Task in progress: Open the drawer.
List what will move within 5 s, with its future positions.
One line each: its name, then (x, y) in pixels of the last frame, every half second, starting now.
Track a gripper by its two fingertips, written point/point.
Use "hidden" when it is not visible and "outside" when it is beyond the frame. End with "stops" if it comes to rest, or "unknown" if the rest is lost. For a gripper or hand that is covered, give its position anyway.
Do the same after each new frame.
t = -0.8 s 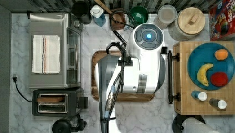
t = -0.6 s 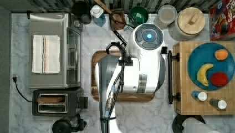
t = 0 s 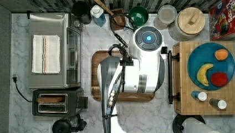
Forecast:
wooden drawer with black handle: (197, 78) (197, 78) (197, 78) (197, 78) (197, 78) (197, 78) (197, 78) (197, 78) (197, 78) (194, 78) (184, 78)
gripper: (141, 68)/(126, 56) (148, 70)/(132, 63) (161, 73)/(145, 71) (176, 72)/(158, 70) (178, 66)/(161, 64) (175, 66)/(159, 65) (171, 72)/(156, 71) (175, 75)/(159, 73) (172, 76)/(157, 73) (168, 76)/(154, 72) (154, 75)/(140, 73)

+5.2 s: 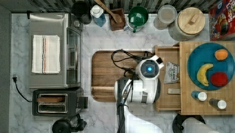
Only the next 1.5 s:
wooden drawer with black handle: (178, 78) (169, 78) (166, 78) (166, 78)
bag of chips: (178, 73) (170, 73) (167, 73) (167, 73)
pale wooden block: (178, 91) (169, 91) (166, 91) (166, 91)
gripper: (148, 75)/(133, 73) (139, 75)/(124, 74) (136, 75)/(122, 73) (136, 75)/(122, 73)

